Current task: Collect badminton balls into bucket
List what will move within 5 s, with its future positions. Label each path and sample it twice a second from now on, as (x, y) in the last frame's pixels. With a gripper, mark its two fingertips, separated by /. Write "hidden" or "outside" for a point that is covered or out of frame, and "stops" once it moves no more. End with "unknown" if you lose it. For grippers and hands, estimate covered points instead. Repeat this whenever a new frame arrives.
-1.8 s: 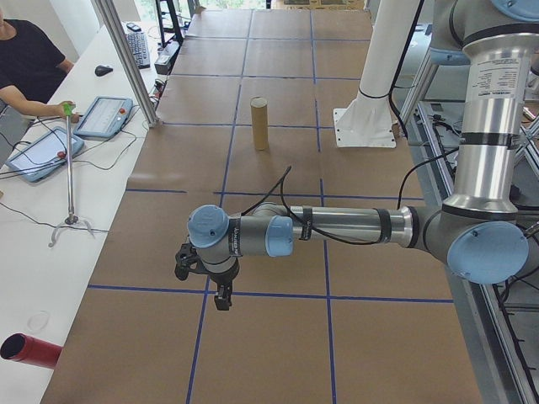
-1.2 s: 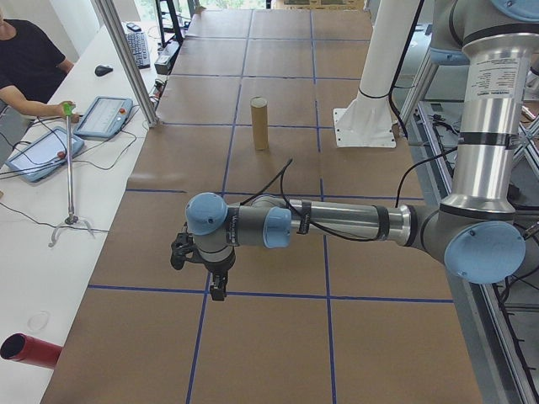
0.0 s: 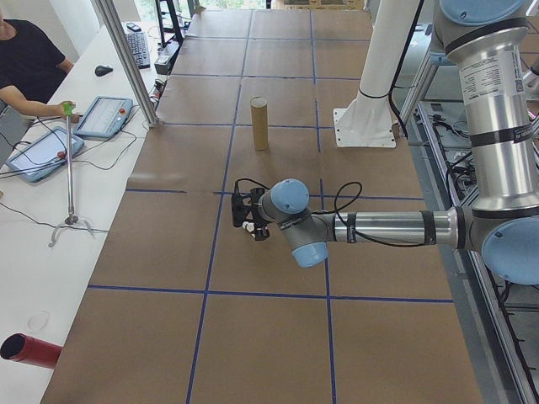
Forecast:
white shuttlecock: (254, 231) (254, 231) (254, 231) (254, 231) (254, 224) (254, 206) (254, 189) (257, 157) (261, 117) (264, 82) (262, 84)
black robot gripper: (258, 240)/(265, 235) (255, 228)/(270, 232) (255, 229)/(269, 233) (255, 233)/(267, 234) (255, 228)/(266, 228) (254, 209)/(264, 211) (254, 190)/(263, 194) (256, 157)/(264, 159) (260, 115)/(267, 114) (263, 78)/(268, 73) (262, 80)/(266, 74)

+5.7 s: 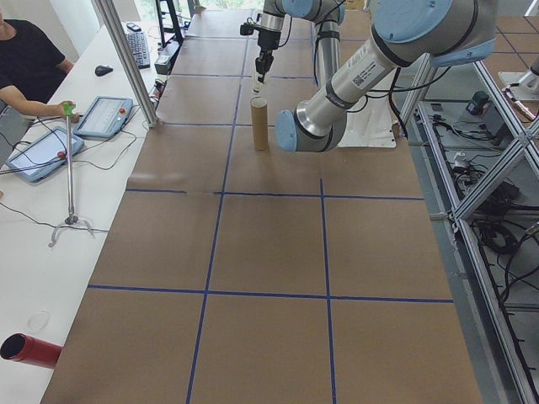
white shuttlecock: (259, 86) (259, 92) (259, 97) (259, 101) stops
black robot gripper: (260, 82)/(264, 76) (261, 86)/(265, 81) (262, 90)/(266, 87) (259, 92)/(265, 88) (252, 90)/(262, 85) (233, 125)/(243, 121) (211, 166)/(219, 165) (189, 208)/(196, 209) (201, 258)/(205, 257) (219, 305)/(222, 299) (221, 301)/(224, 295)

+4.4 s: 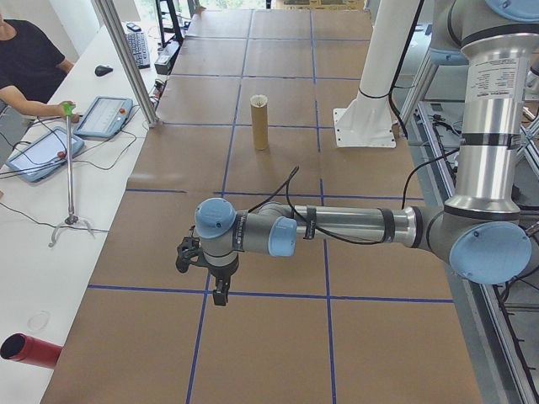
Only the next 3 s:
black robot gripper: (219, 306)/(221, 300) (221, 301)/(224, 296) (223, 297)/(226, 292) (224, 295)/(227, 289) stops

